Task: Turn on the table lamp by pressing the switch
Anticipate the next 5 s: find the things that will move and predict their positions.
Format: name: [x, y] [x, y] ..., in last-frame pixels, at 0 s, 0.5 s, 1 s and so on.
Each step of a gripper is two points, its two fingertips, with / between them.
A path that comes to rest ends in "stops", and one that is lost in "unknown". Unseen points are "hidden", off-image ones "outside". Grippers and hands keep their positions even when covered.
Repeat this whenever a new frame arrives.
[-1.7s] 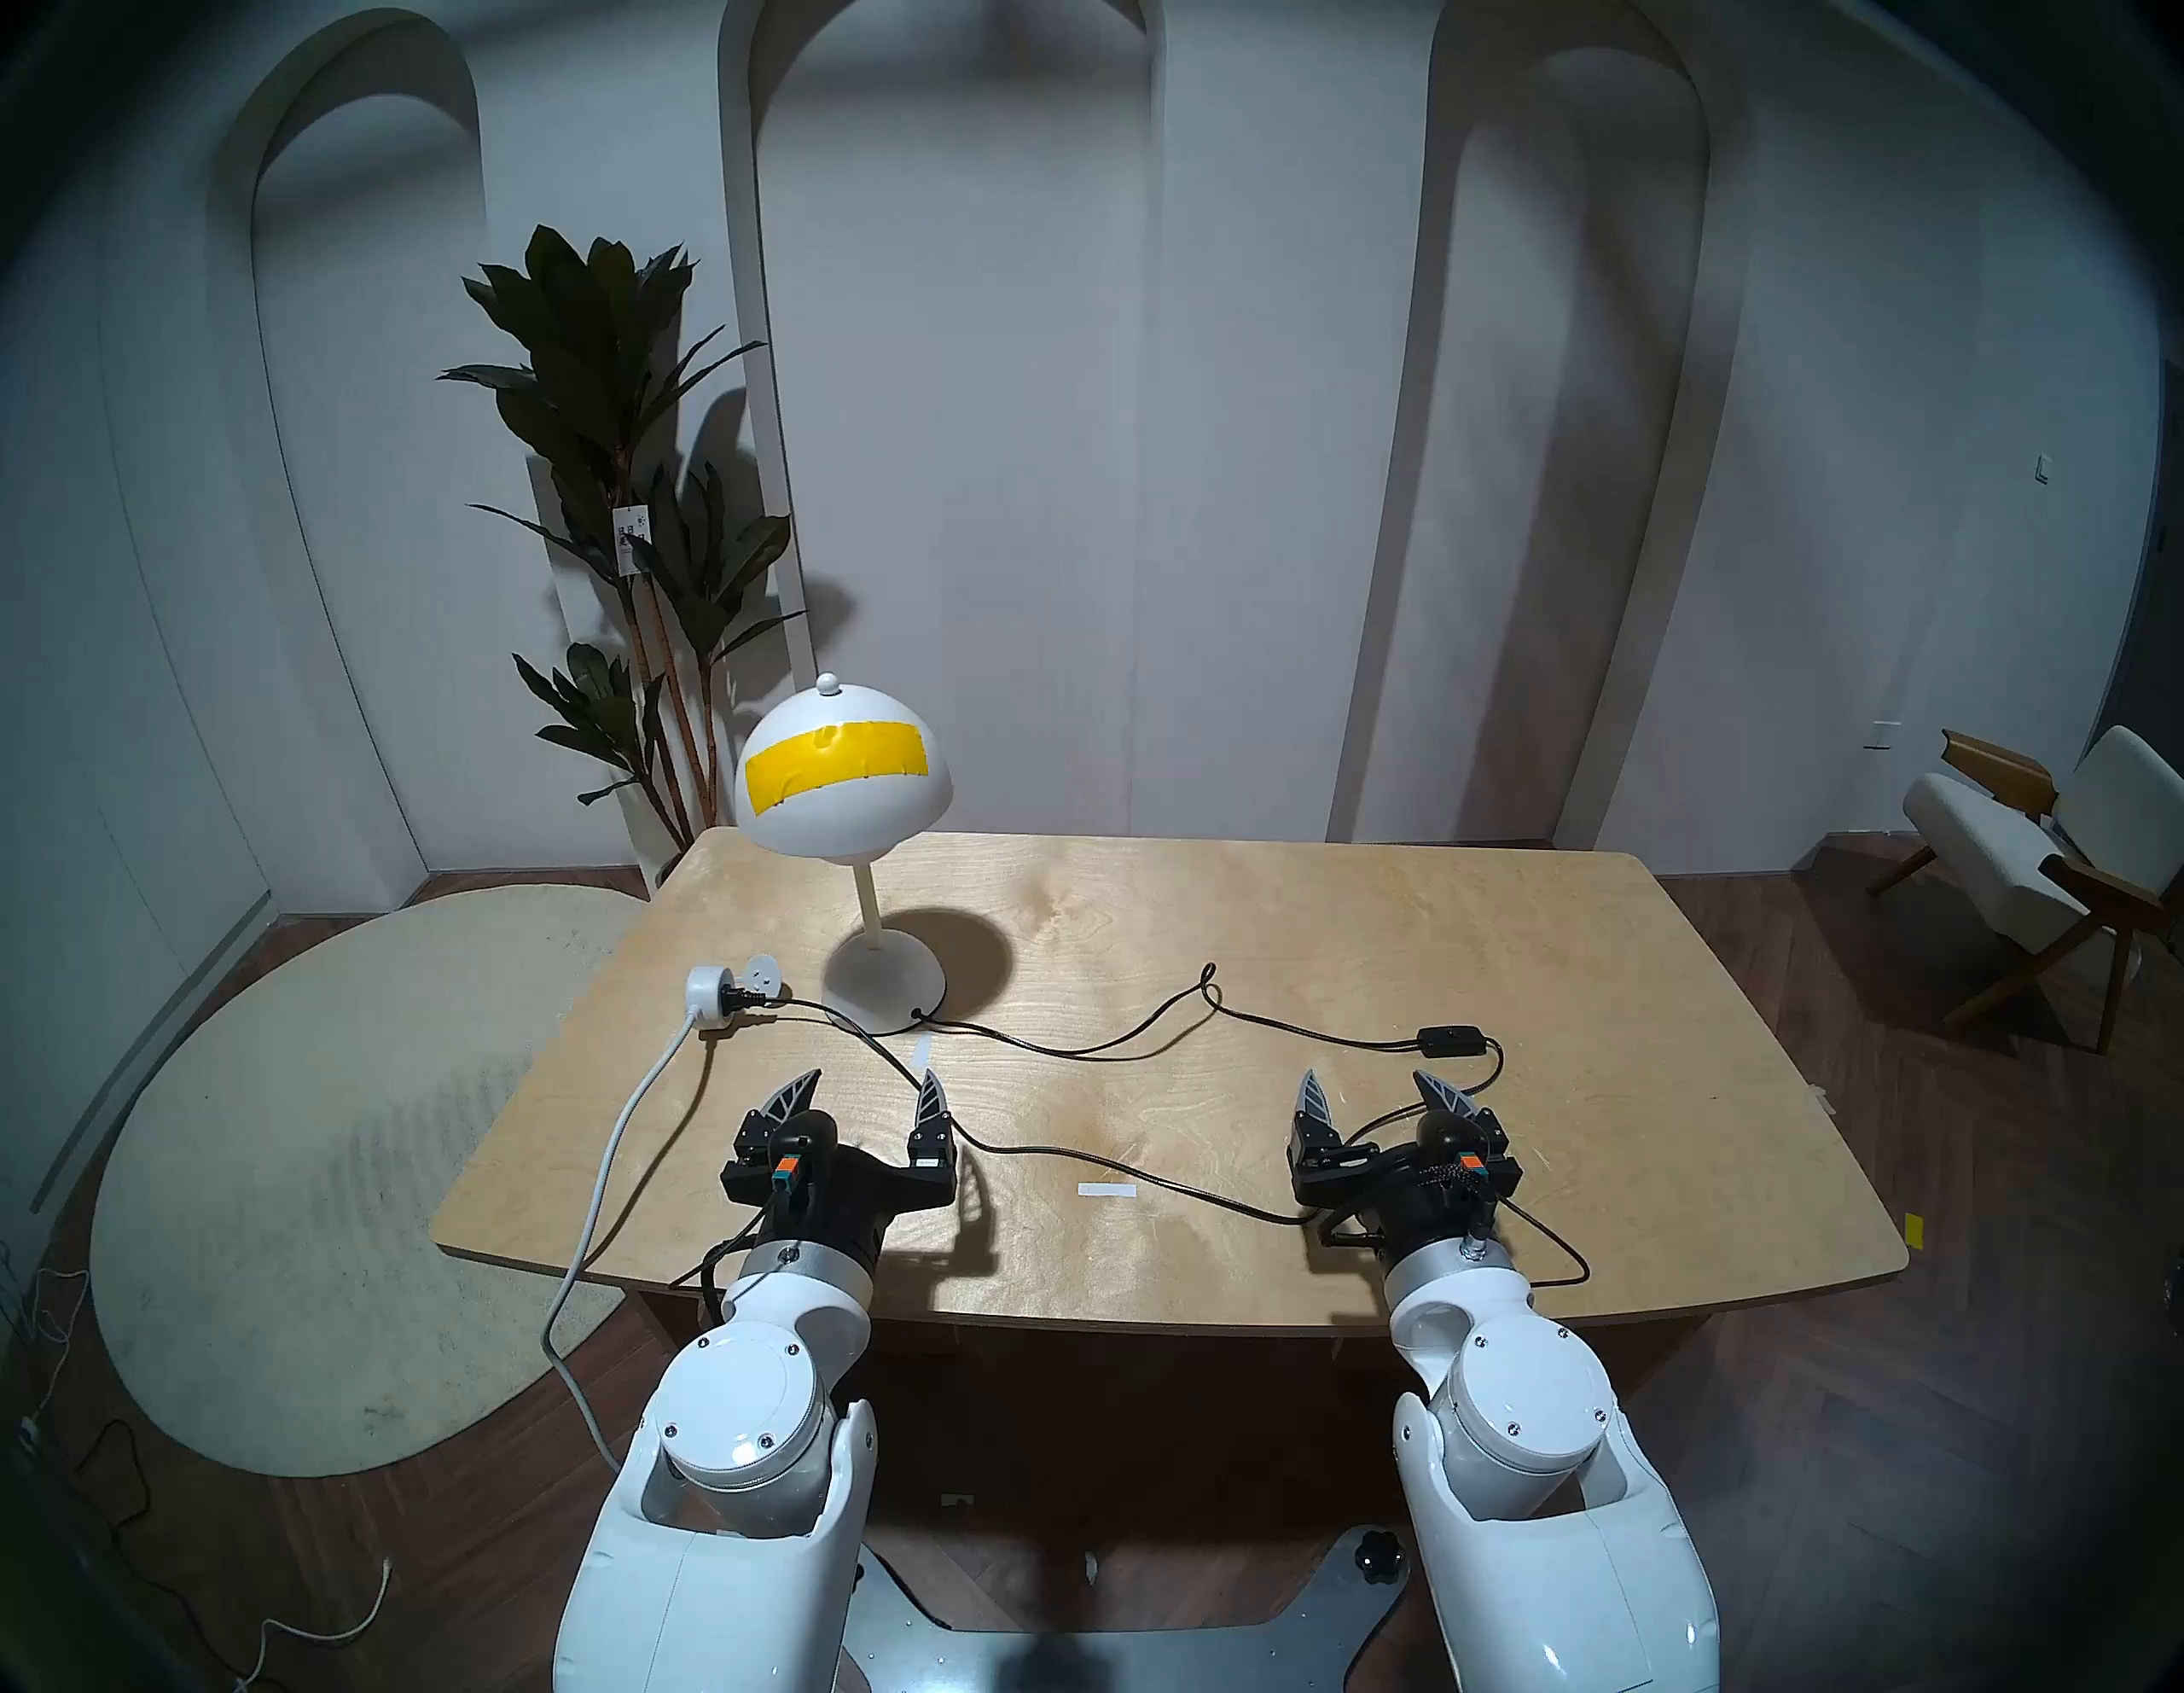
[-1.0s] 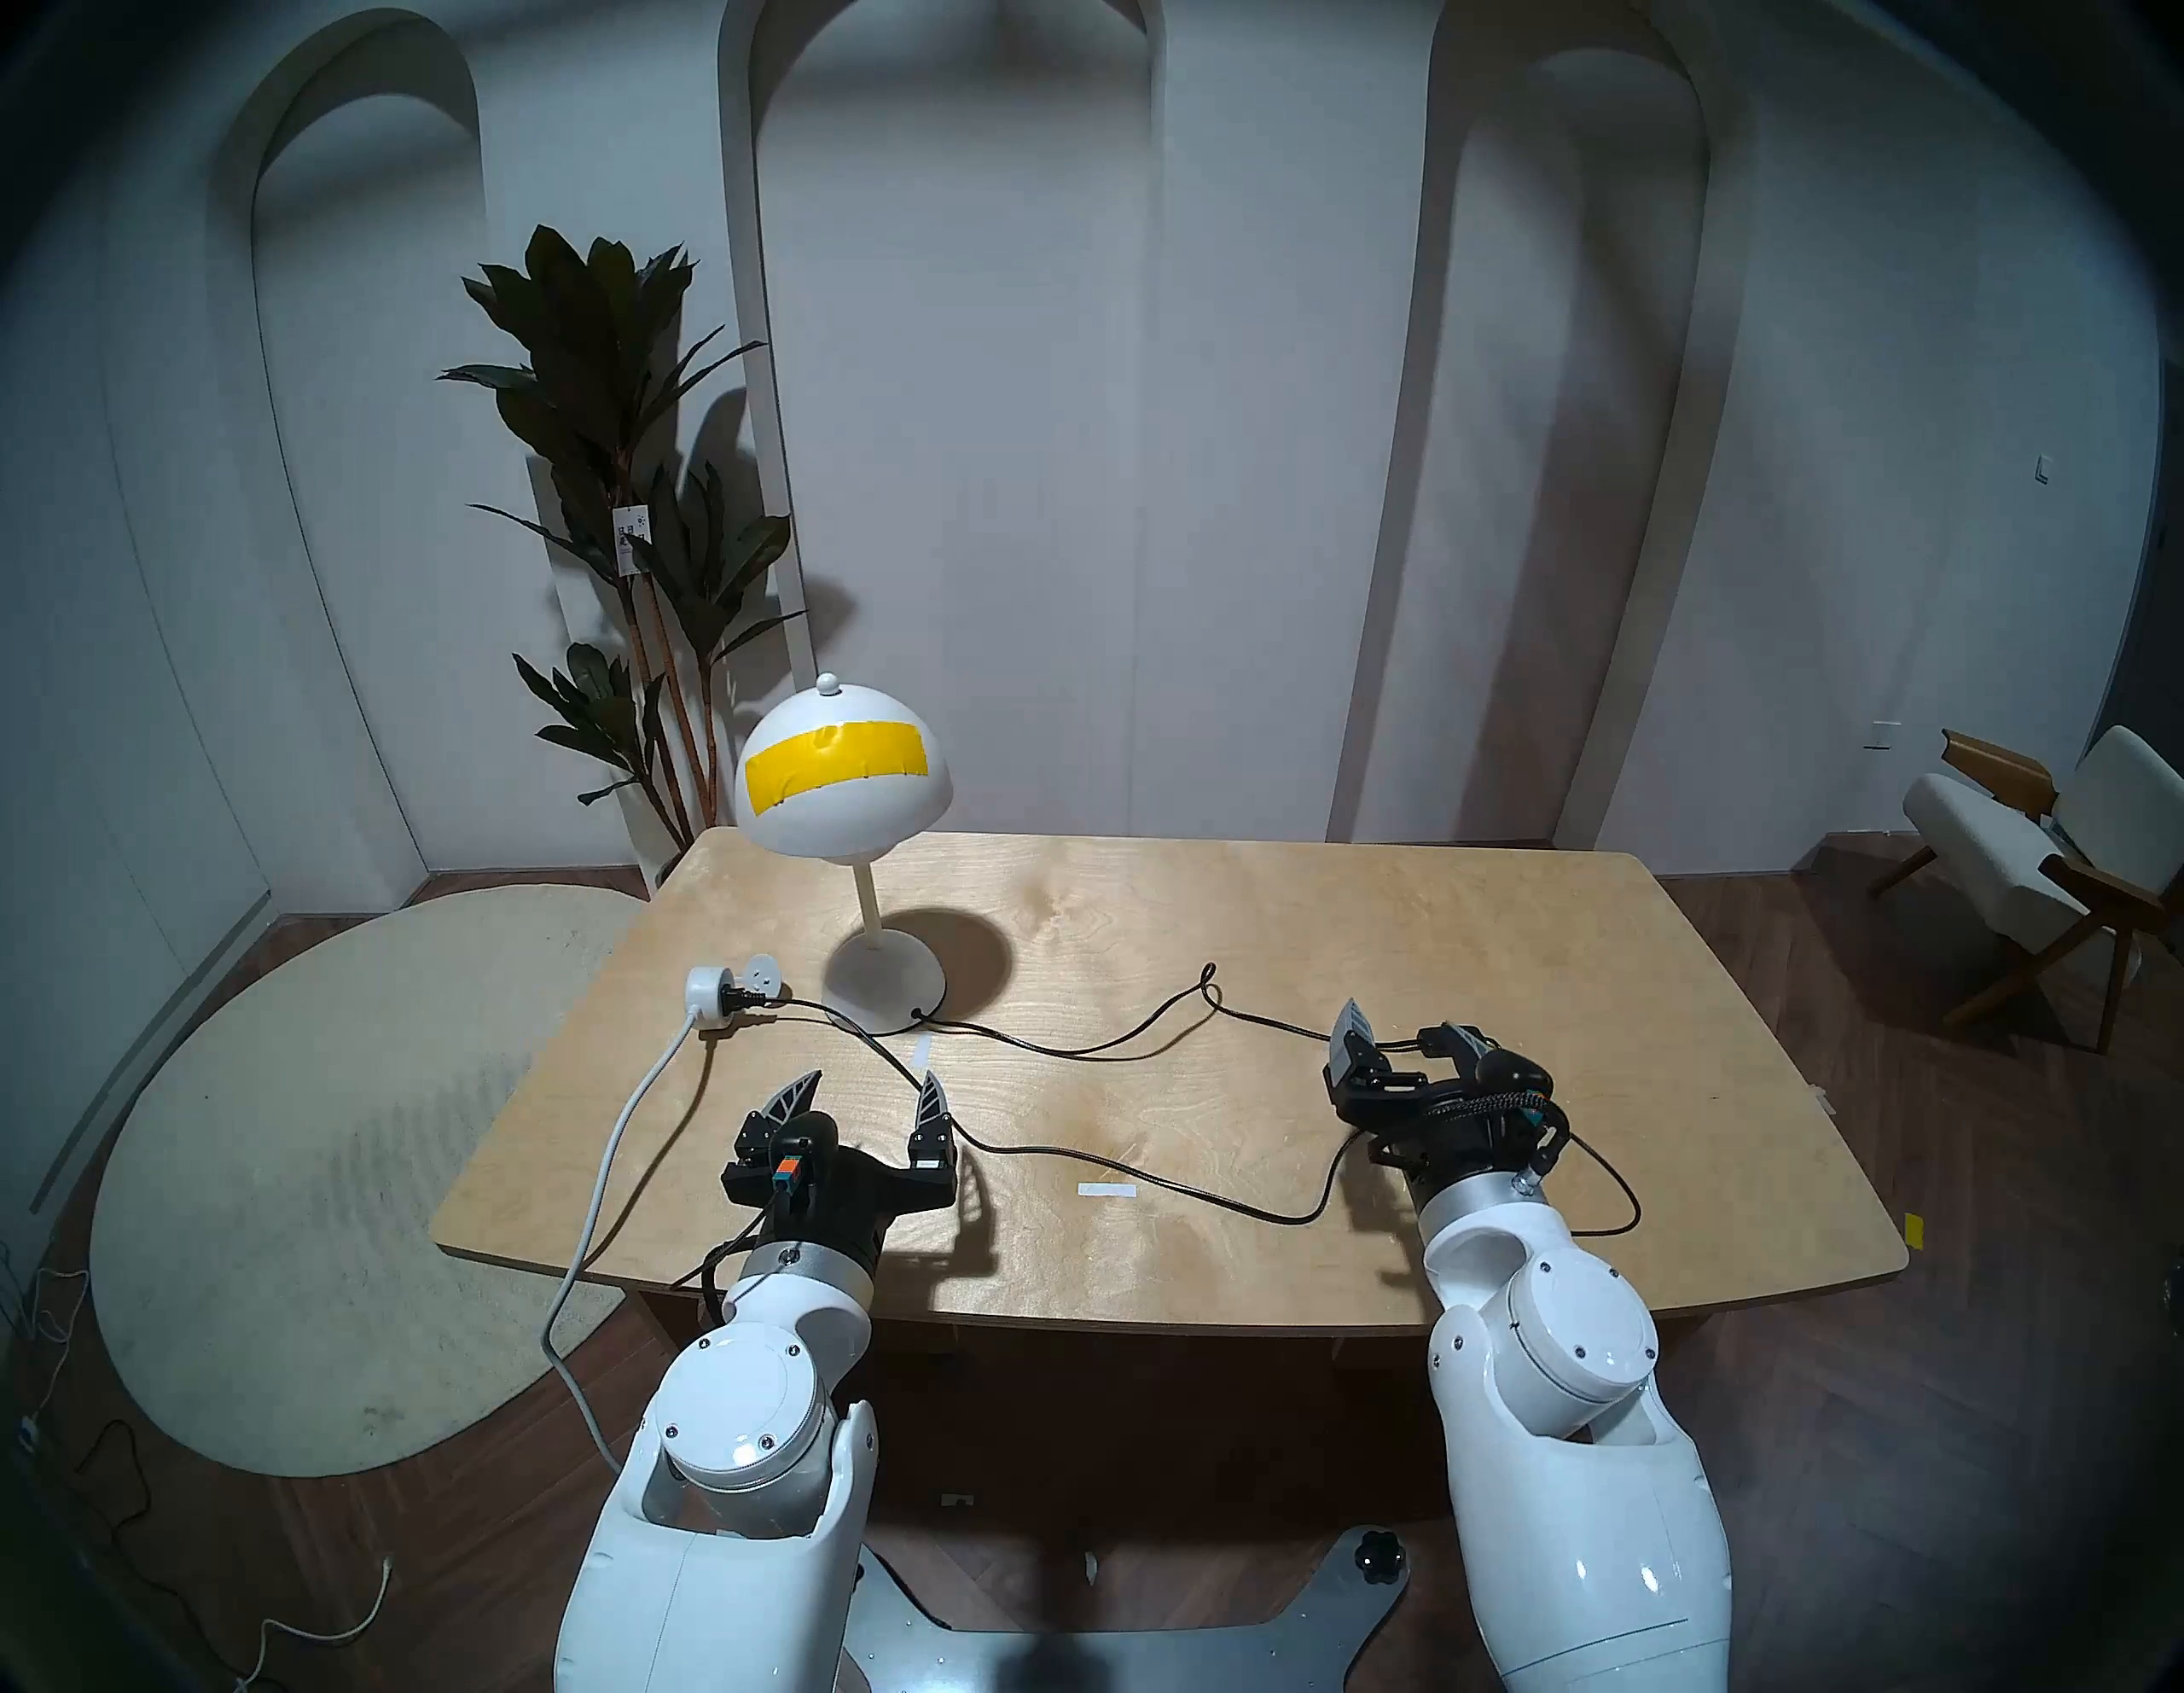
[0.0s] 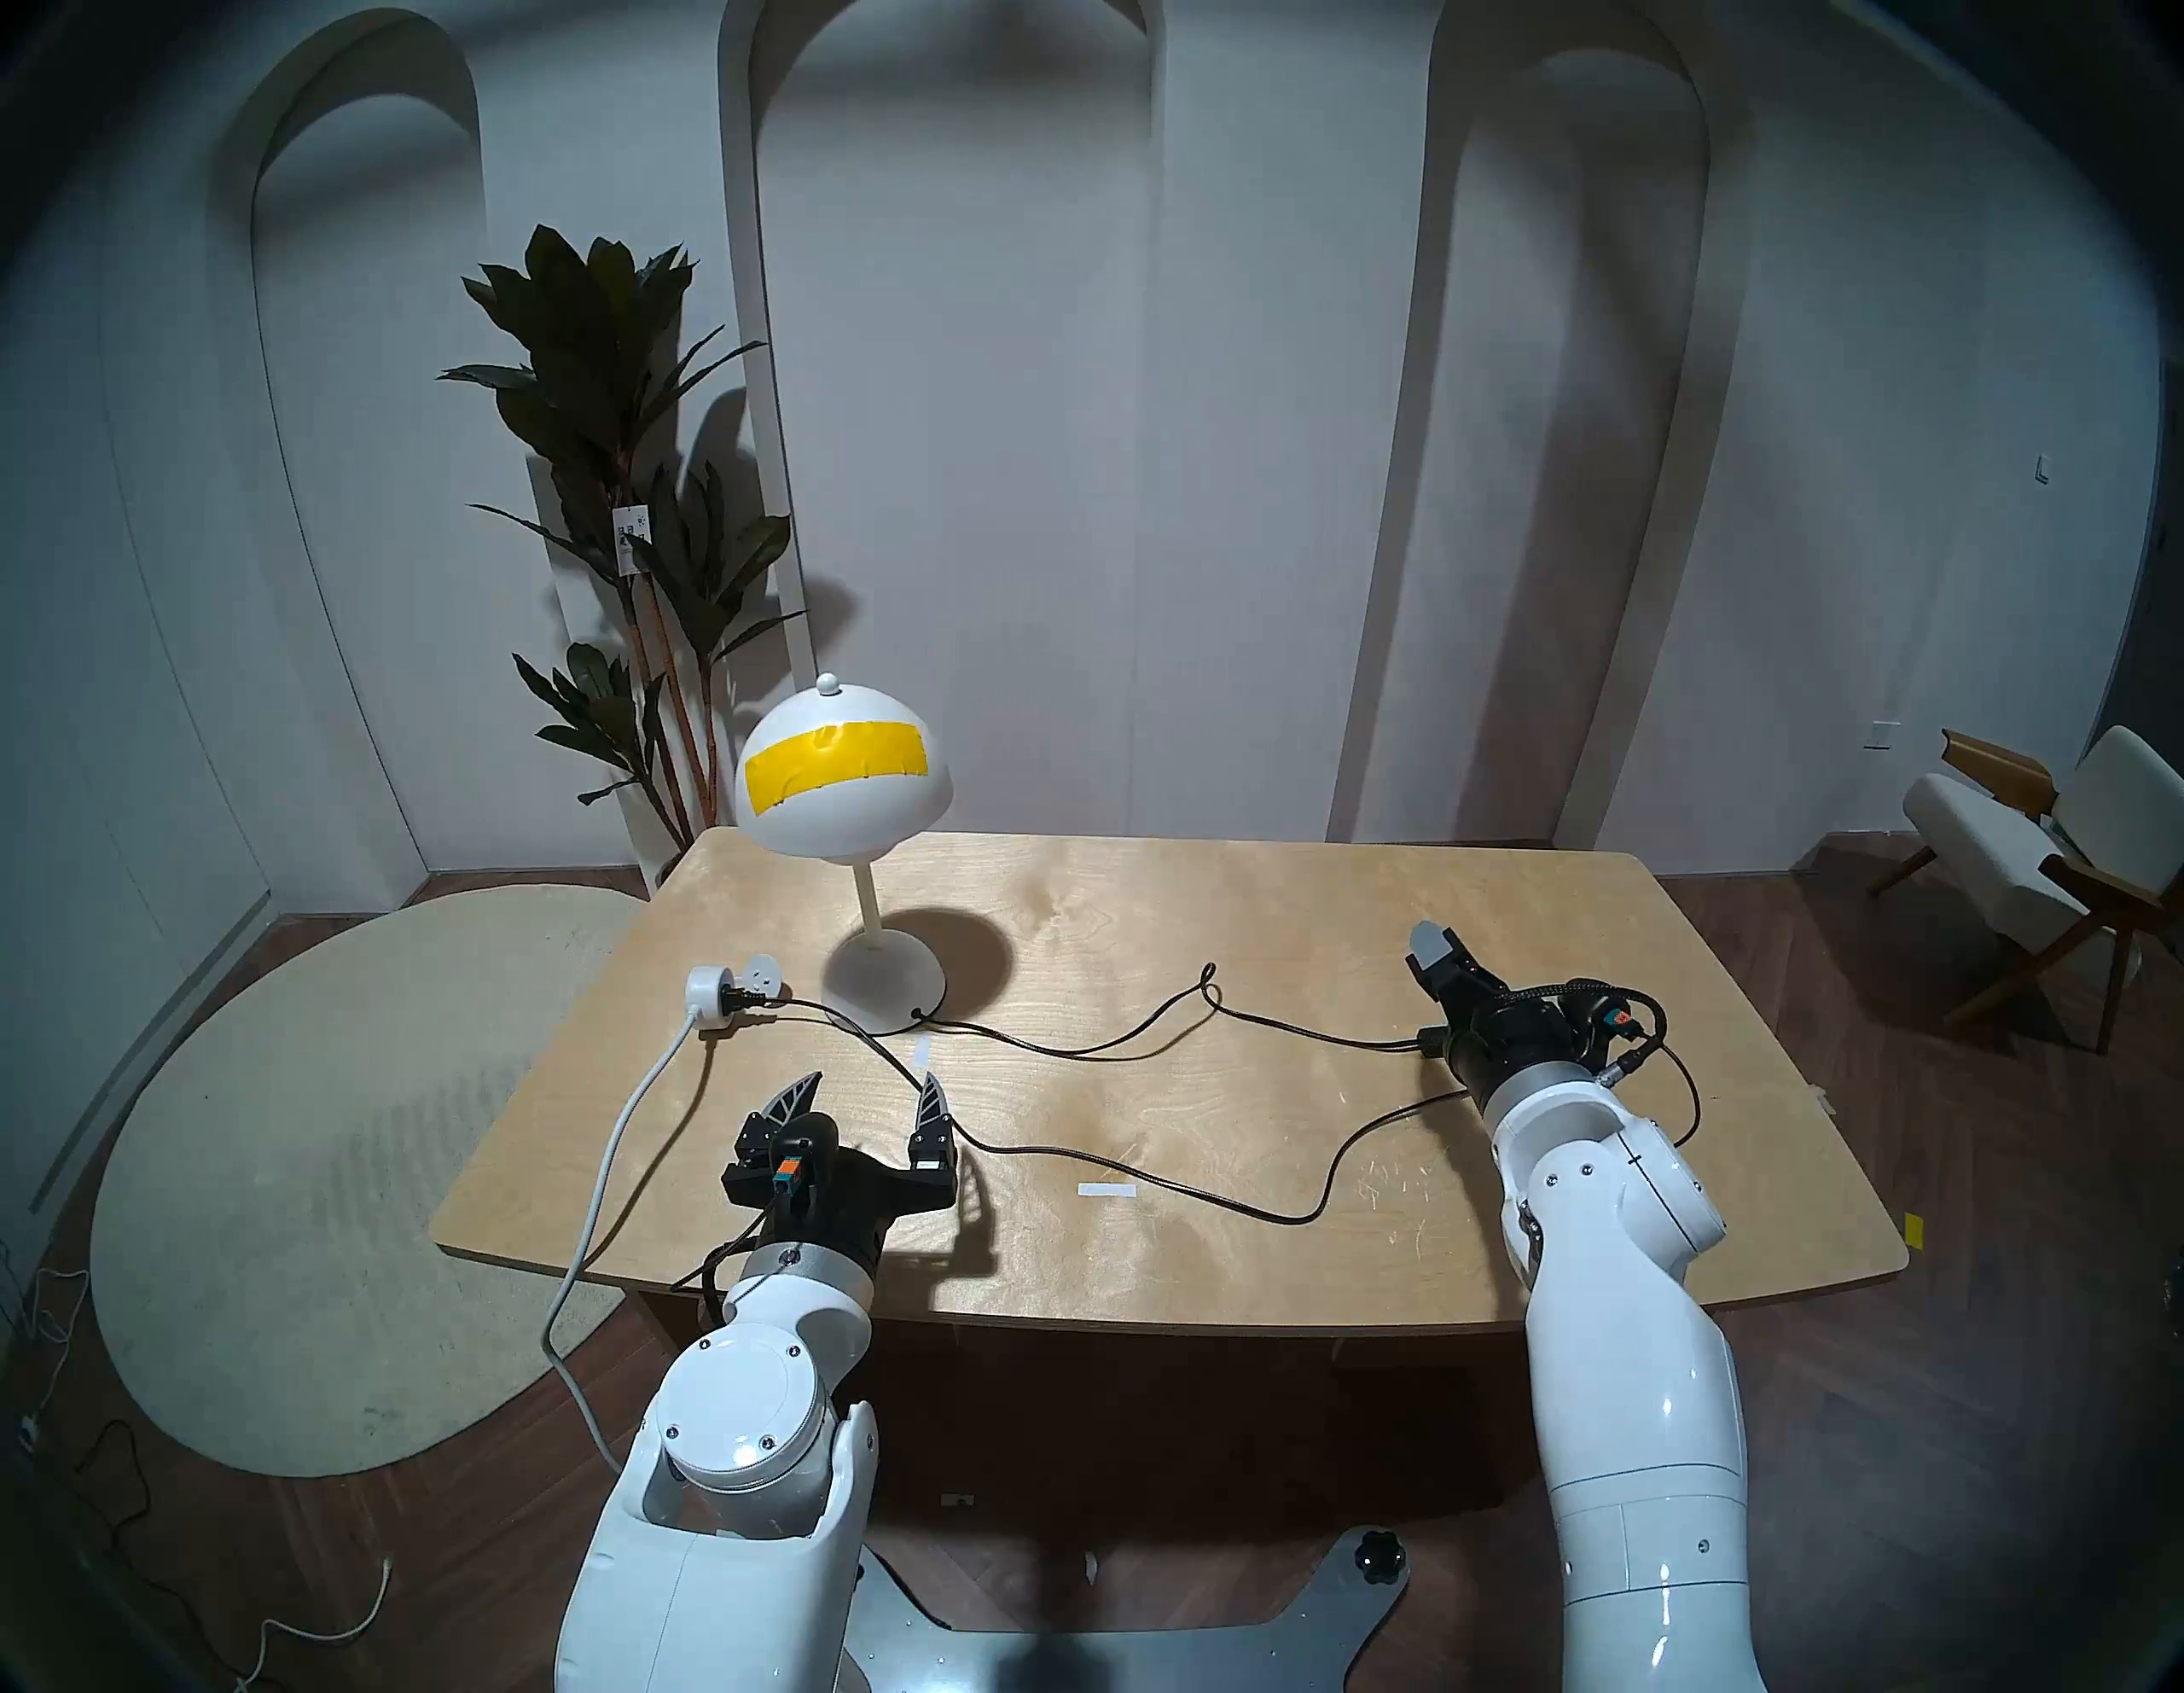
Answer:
robot's right gripper: [1455, 980]/[1407, 921] [1451, 974]/[1426, 903] [1467, 977]/[1453, 901] [1451, 998]/[1438, 923] [1459, 968]/[1444, 895] [1446, 967]/[1435, 893] [1445, 988]/[1440, 913] [1433, 1007]/[1431, 933] [1427, 954]/[1425, 878] [1433, 932]/[1452, 853] [1419, 951]/[1441, 873]

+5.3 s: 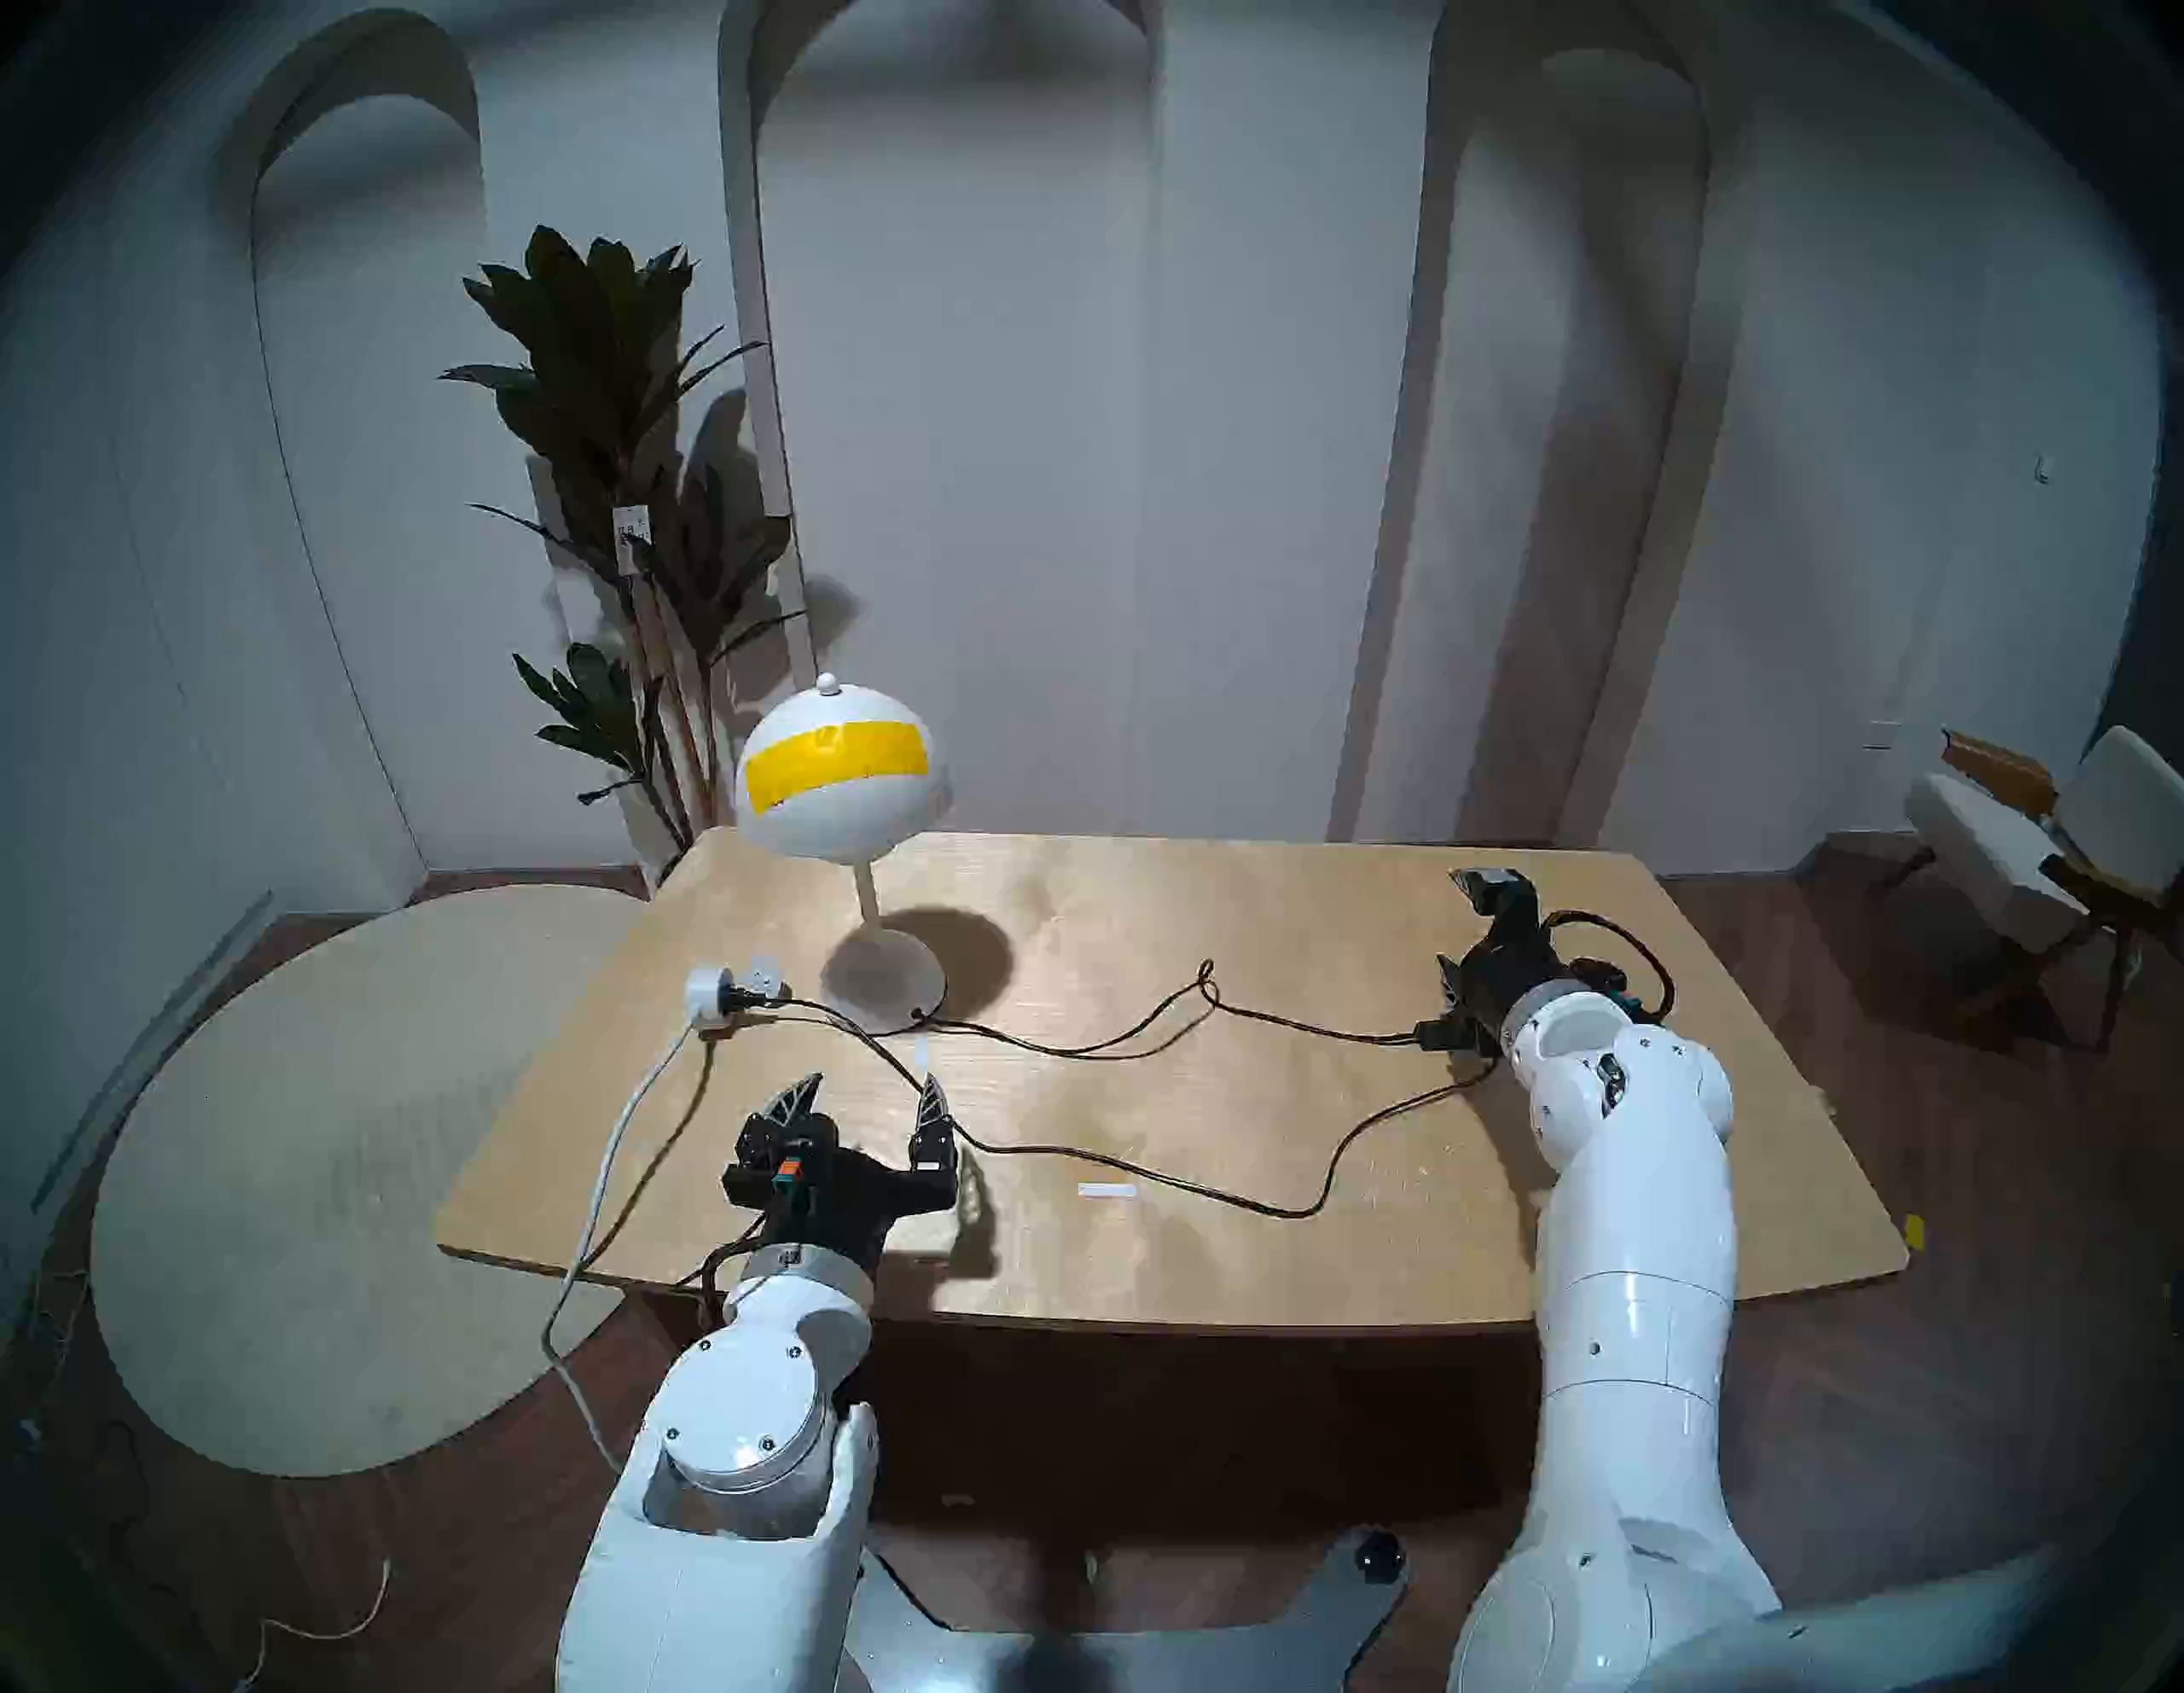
robot's right gripper: [1426, 948]/[1438, 869] [1436, 963]/[1444, 883] [1427, 990]/[1435, 910] [1437, 985]/[1444, 905] [1440, 1002]/[1444, 924] [1441, 997]/[1444, 919] [1456, 1006]/[1458, 927] [1431, 966]/[1431, 886] [1399, 991]/[1397, 912] [1413, 992]/[1414, 915] [1433, 984]/[1441, 911]

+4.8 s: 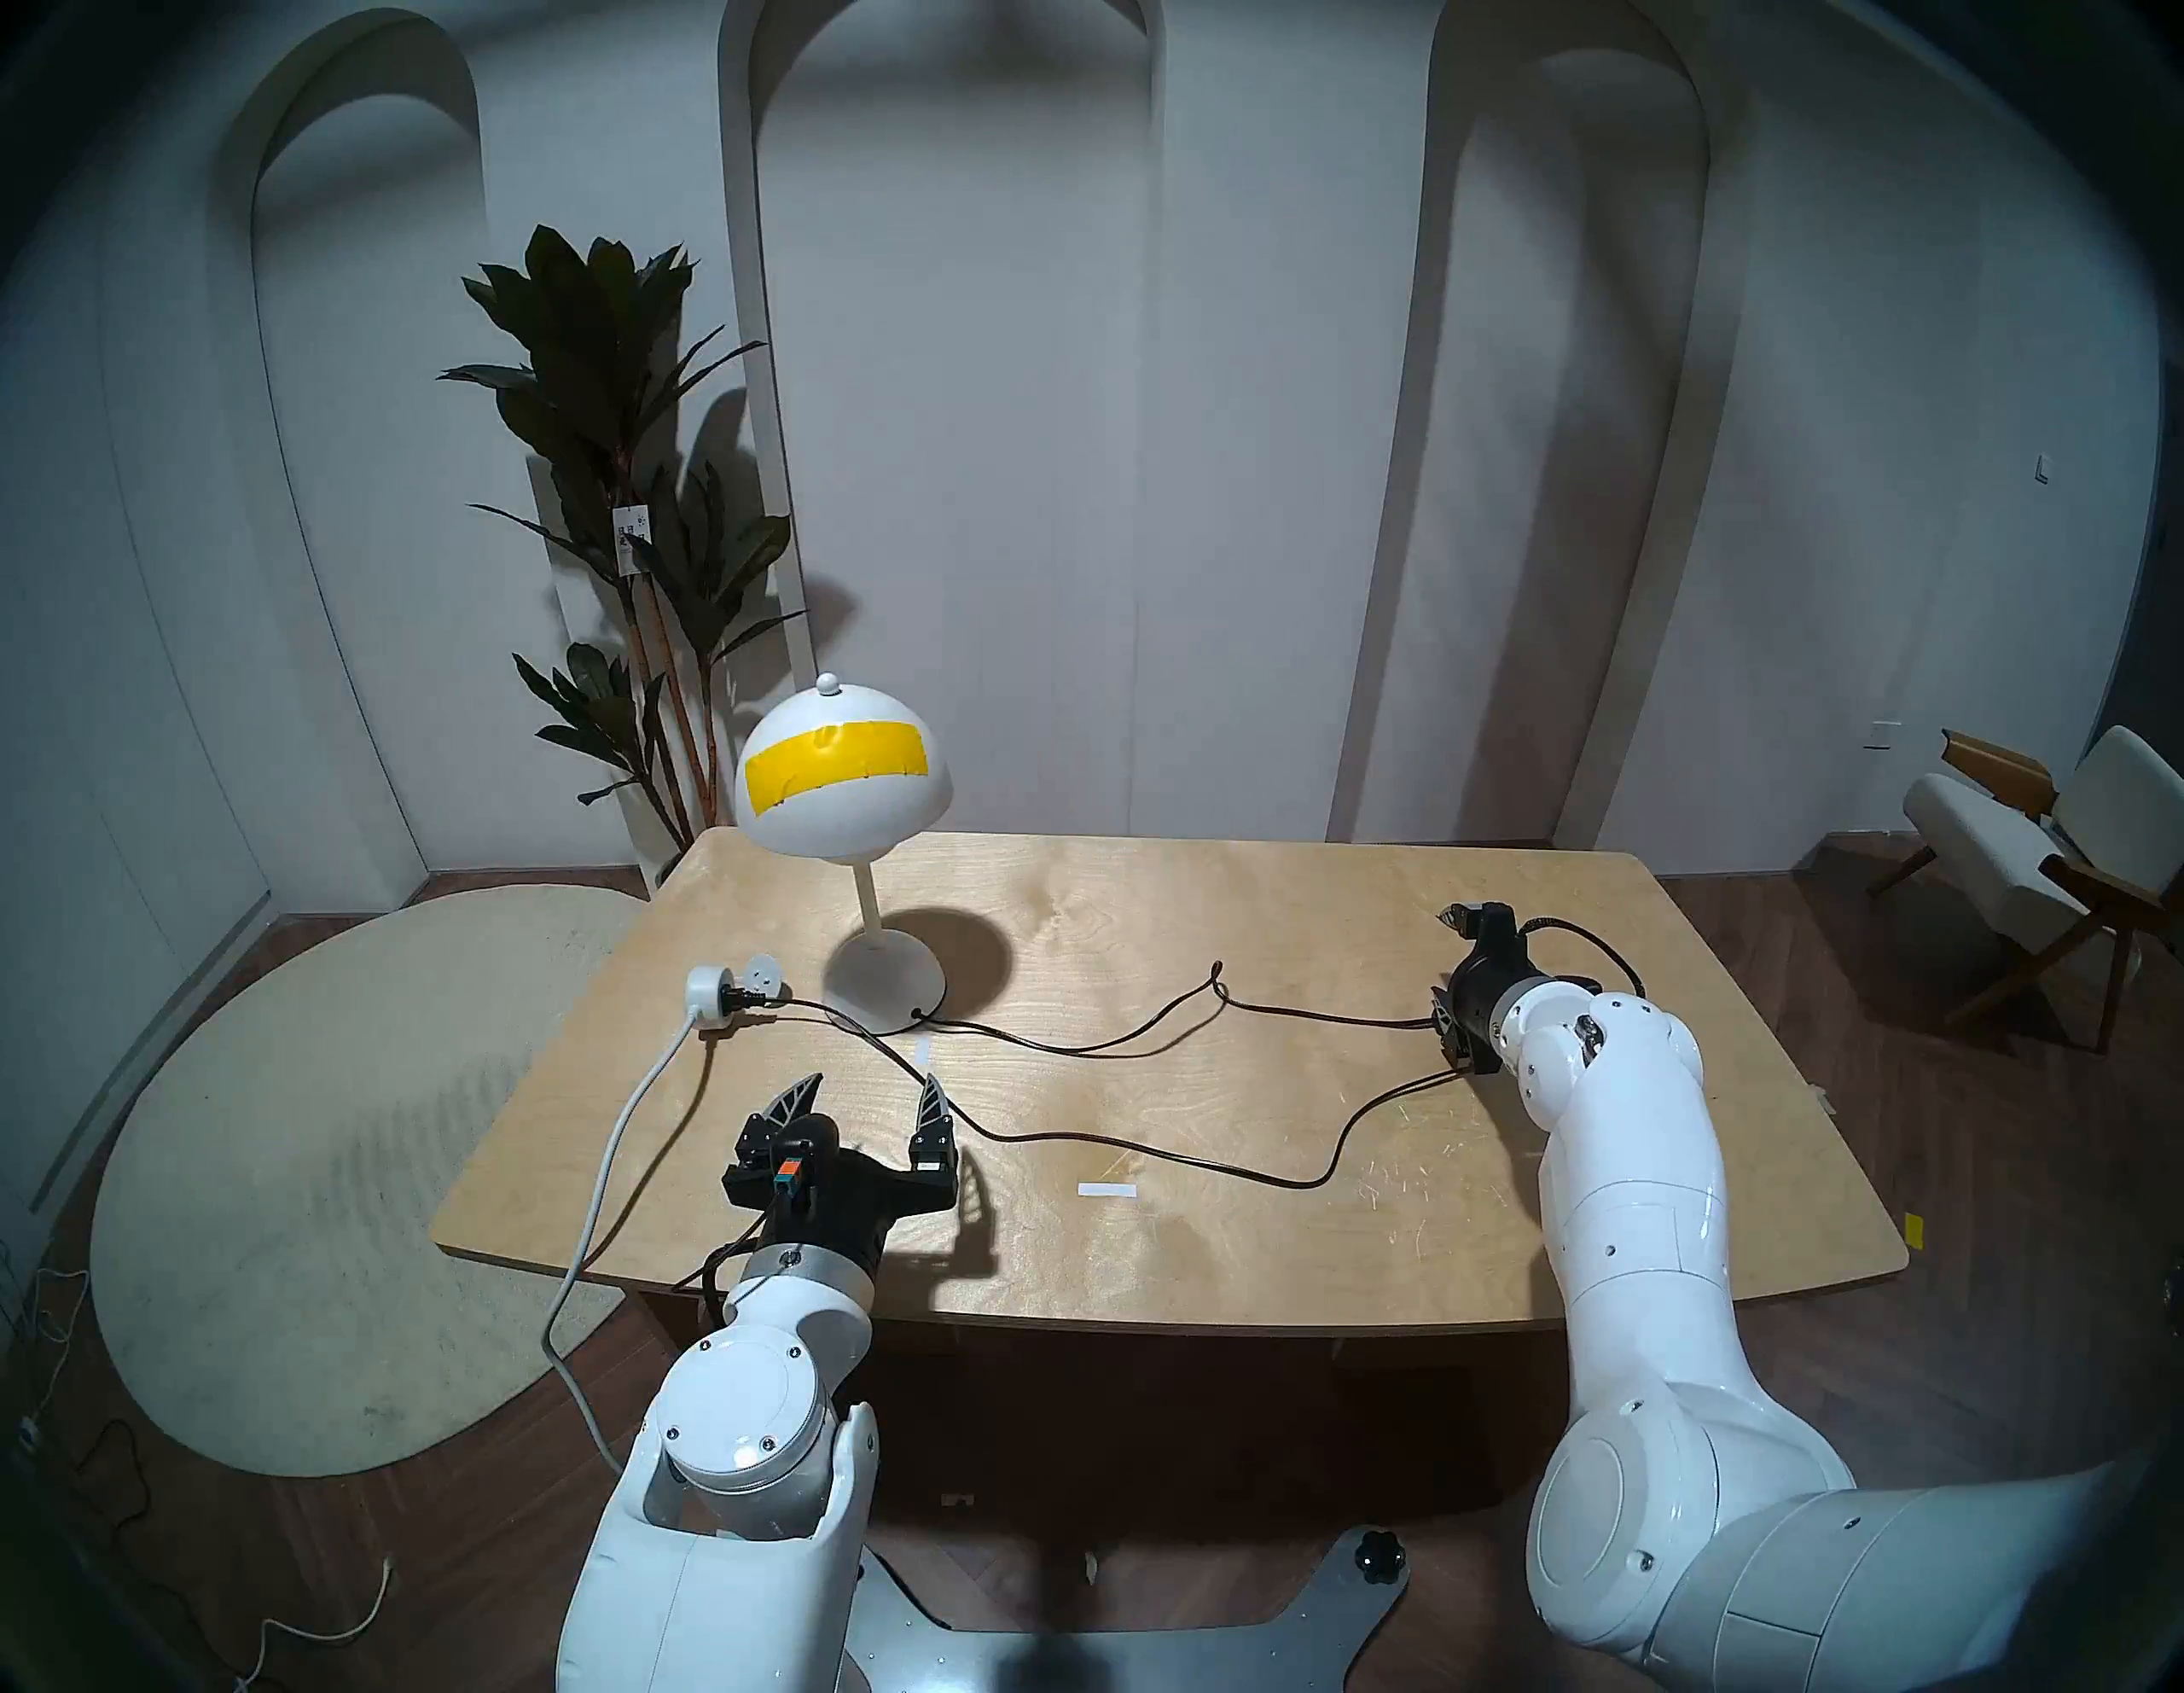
robot's right gripper: [1421, 986]/[1426, 913] [1435, 986]/[1441, 911] [1406, 993]/[1408, 913] [1413, 977]/[1414, 896] [1452, 965]/[1451, 884] [1458, 969]/[1457, 889] [1455, 967]/[1453, 887] [1461, 968]/[1460, 888] [1459, 997]/[1459, 919] [1462, 990]/[1464, 913] [1460, 961]/[1461, 881]

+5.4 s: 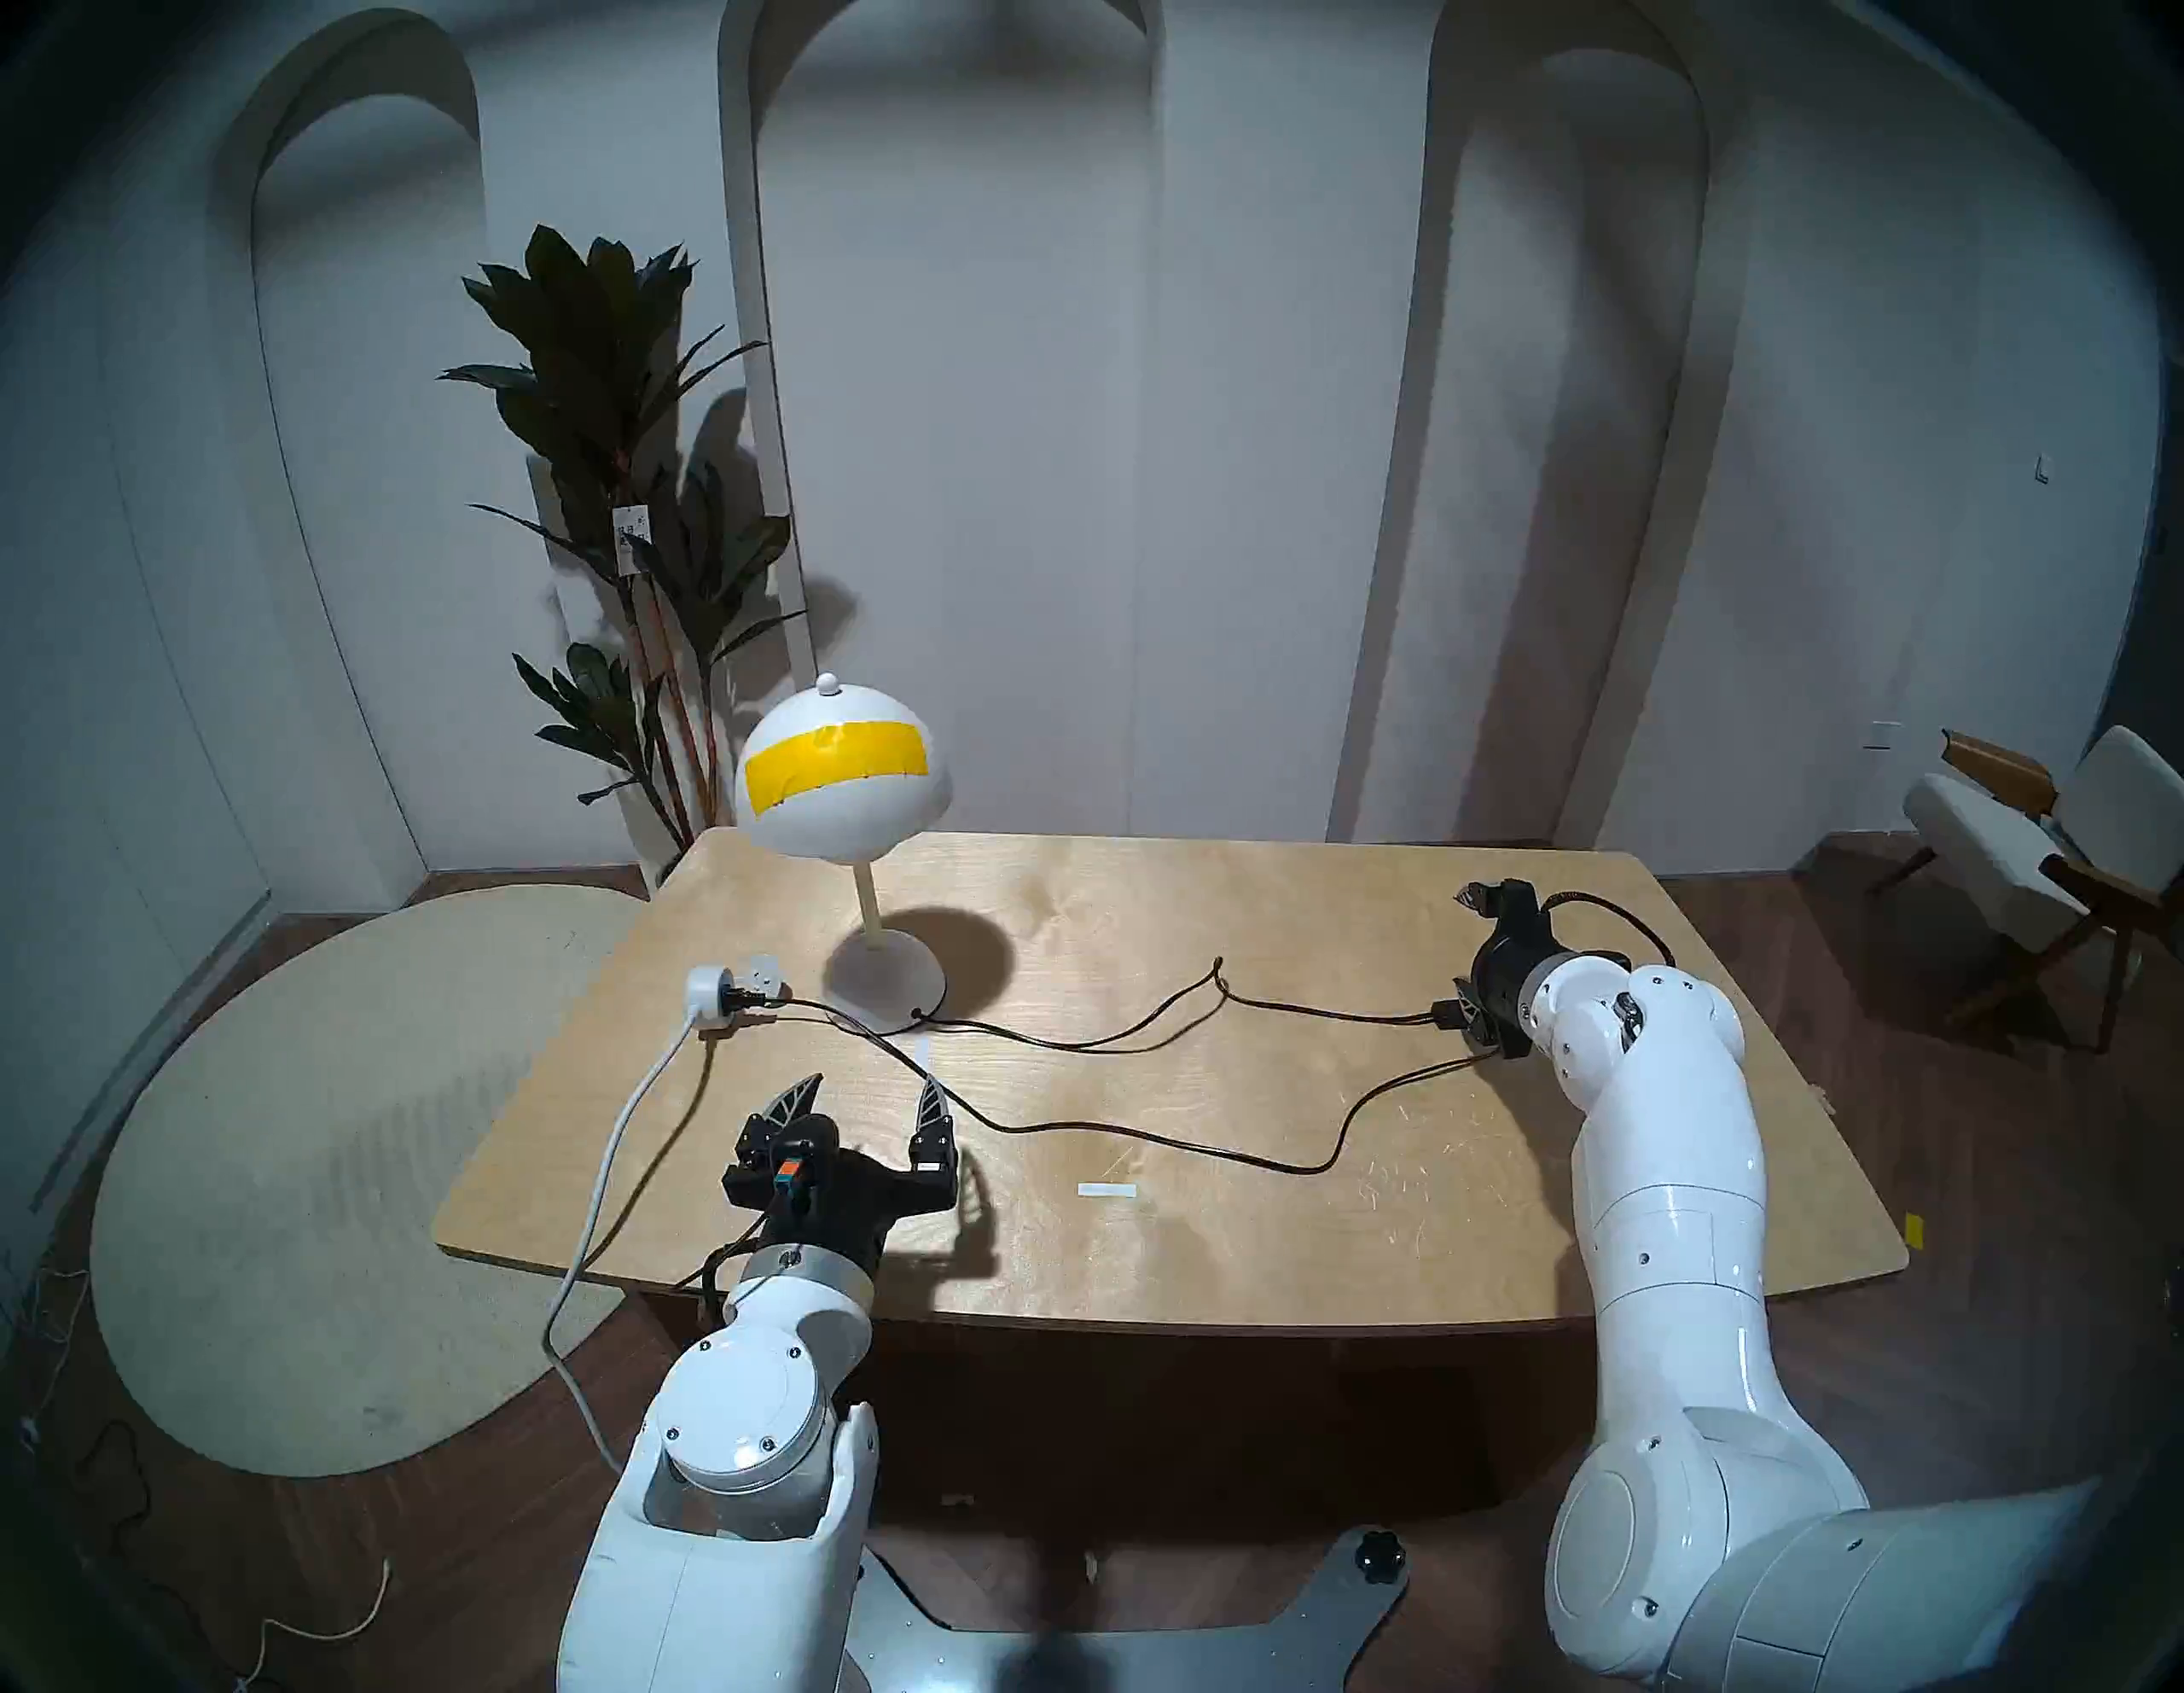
robot's right gripper: [1443, 970]/[1443, 891] [1447, 982]/[1448, 905] [1456, 981]/[1457, 904] [1454, 963]/[1454, 887] [1423, 961]/[1421, 884] [1416, 974]/[1415, 897] [1426, 972]/[1425, 895] [1427, 977]/[1427, 901] [1443, 976]/[1445, 902] [1422, 895]/[1403, 821] [1493, 910]/[1439, 855]

